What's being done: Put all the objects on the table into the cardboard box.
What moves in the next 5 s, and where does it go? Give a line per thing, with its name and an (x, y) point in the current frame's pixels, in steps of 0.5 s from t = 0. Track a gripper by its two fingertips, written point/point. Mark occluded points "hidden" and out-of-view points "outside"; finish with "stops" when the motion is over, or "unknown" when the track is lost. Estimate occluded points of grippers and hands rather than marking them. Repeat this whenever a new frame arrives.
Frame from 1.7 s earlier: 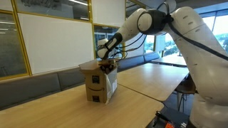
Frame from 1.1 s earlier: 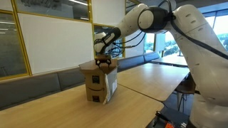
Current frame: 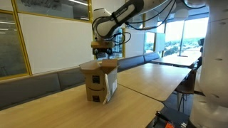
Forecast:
white rope: (108, 88) (108, 88) (108, 88) (108, 88) (108, 88) (108, 88) (108, 88) (107, 88) (105, 80) (102, 70) (101, 65)
gripper: (108, 58)/(98, 59) (111, 67)/(99, 67) (112, 75)/(100, 76) (114, 84)/(102, 84) (114, 87)/(103, 88) (114, 88)/(104, 89) (111, 90)/(106, 90) (108, 89)/(107, 90) (105, 79)/(104, 79) (103, 66)/(101, 66) (98, 54)/(97, 54)

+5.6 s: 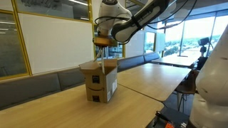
white rope: (100, 58) (104, 65) (105, 70) (105, 72) hidden hidden hidden hidden hidden hidden hidden
gripper: (101, 49)/(100, 49) (106, 57)/(105, 57) (108, 66)/(106, 66) (108, 69)/(104, 69) (110, 65)/(101, 65) (109, 59)/(99, 59) (111, 64)/(100, 65) (117, 78)/(104, 78) (125, 90)/(112, 91) (126, 100)/(112, 103) (122, 111)/(108, 117)

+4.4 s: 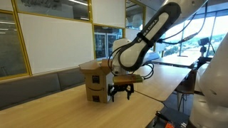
gripper: (127, 98)/(114, 101) (122, 109)/(108, 114) (122, 122)/outside outside outside outside outside outside outside (116, 119)/(108, 125) (115, 95)/(107, 99)

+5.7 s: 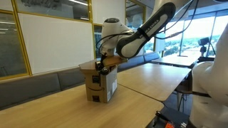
black pen: (100, 80) (98, 66) hidden hidden hidden hidden hidden hidden hidden hidden hidden
gripper: (109, 71)/(100, 73) (107, 59)/(98, 61) (109, 50)/(100, 51) (110, 61)/(103, 61) (110, 70)/(103, 69) (111, 69)/(103, 68) (112, 61)/(104, 60) (119, 50)/(109, 50) (130, 48)/(120, 48) (139, 52)/(129, 52) (146, 52)/(137, 52)

